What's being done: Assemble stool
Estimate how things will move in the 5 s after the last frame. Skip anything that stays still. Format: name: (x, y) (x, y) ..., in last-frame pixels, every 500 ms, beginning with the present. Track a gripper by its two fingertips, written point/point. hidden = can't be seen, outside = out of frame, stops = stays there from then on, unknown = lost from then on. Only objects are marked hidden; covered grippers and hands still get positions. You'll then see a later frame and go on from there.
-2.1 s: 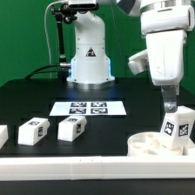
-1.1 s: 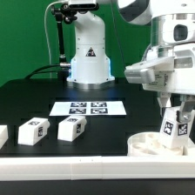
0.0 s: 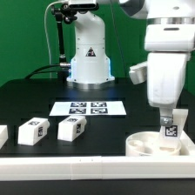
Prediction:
white tagged stool leg: (173, 129) (172, 130) (171, 131) (173, 131) (171, 131) (170, 131) (171, 130) (171, 129) (167, 127) (156, 126) (153, 127)
round white stool seat: (153, 146) (153, 146) (153, 146) (155, 147) (155, 147) (156, 147) (155, 146) (154, 144) (152, 142) (151, 144) (148, 143)
gripper: (168, 123)/(169, 118) (165, 123)/(173, 119) (159, 123)/(175, 120) (161, 123)/(181, 121) (162, 123)/(183, 122) (163, 123)/(182, 124) (167, 122)/(182, 125) (174, 121)/(184, 125) (177, 120)/(181, 125) (180, 119)/(181, 127) (177, 112)/(184, 121)

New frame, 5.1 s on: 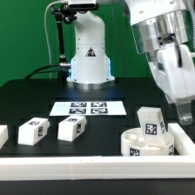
white tagged stool leg: (152, 127) (152, 127) (152, 127) (152, 127) (152, 127) (152, 127) (152, 127) (153, 127) (154, 126) (156, 127) (160, 127)
round white stool seat: (147, 143) (147, 143) (147, 143) (147, 143) (147, 143) (147, 143) (147, 143) (147, 143) (147, 143) (148, 143) (153, 142)
gripper: (176, 113)/(185, 121) (167, 109)/(193, 114) (161, 104)/outside (155, 106)/(193, 101) (153, 109)/(188, 101) (151, 114)/(172, 105) (152, 119)/(167, 108) (146, 124)/(161, 114) (149, 122)/(157, 116) (147, 122)/(161, 117) (150, 121)/(169, 118)

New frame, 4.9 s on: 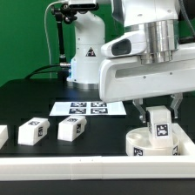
gripper: (150, 121)/(168, 118) (150, 120)/(170, 118) (151, 119)/(170, 119) (155, 118)/(169, 119) (158, 118)/(165, 121) (161, 118)/(165, 121) (159, 110)/(172, 116) (155, 111)/(176, 115) (151, 111)/(185, 111) (148, 113)/(186, 109) (148, 114)/(182, 108)

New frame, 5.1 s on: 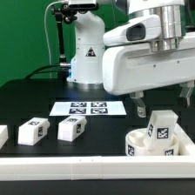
white tagged stool leg: (161, 131) (161, 131) (161, 131) (161, 131) (160, 130) (154, 130) (154, 131) (155, 131) (153, 131) (147, 131) (146, 131)
gripper: (148, 115)/(181, 108) (154, 117)/(173, 110) (161, 119)/(163, 112) (164, 128)/(159, 119) (162, 127)/(159, 122) (154, 128)/(157, 122) (149, 128)/(160, 123) (145, 128)/(162, 125) (146, 128)/(166, 127) (140, 127)/(159, 128) (133, 126)/(164, 129)

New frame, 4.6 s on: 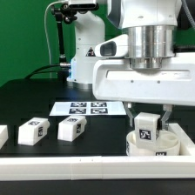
gripper: (140, 127)/(159, 128) (132, 125)/(165, 128) (107, 101)/(142, 103) (107, 102)/(142, 103) (75, 103)/(109, 104) (61, 115)/(93, 117) (47, 118)/(76, 122) (49, 118)/(78, 121) (50, 117)/(78, 121) (53, 116)/(81, 118) (53, 122)/(81, 125)

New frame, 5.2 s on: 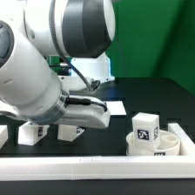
white tagged stool leg: (72, 128) (72, 128) (72, 128) (74, 126) (84, 110) (90, 105) (102, 98) (113, 100) (128, 97) (144, 92) (153, 88)
gripper: (54, 124)/(82, 126) (55, 129)/(83, 132) (61, 130)/(80, 132) (64, 130)/(78, 132) (76, 107)/(92, 109) (82, 103)/(98, 105) (92, 99)/(109, 100) (101, 96)/(119, 97) (116, 89)/(135, 88) (130, 82)/(149, 81) (150, 82)/(171, 80)

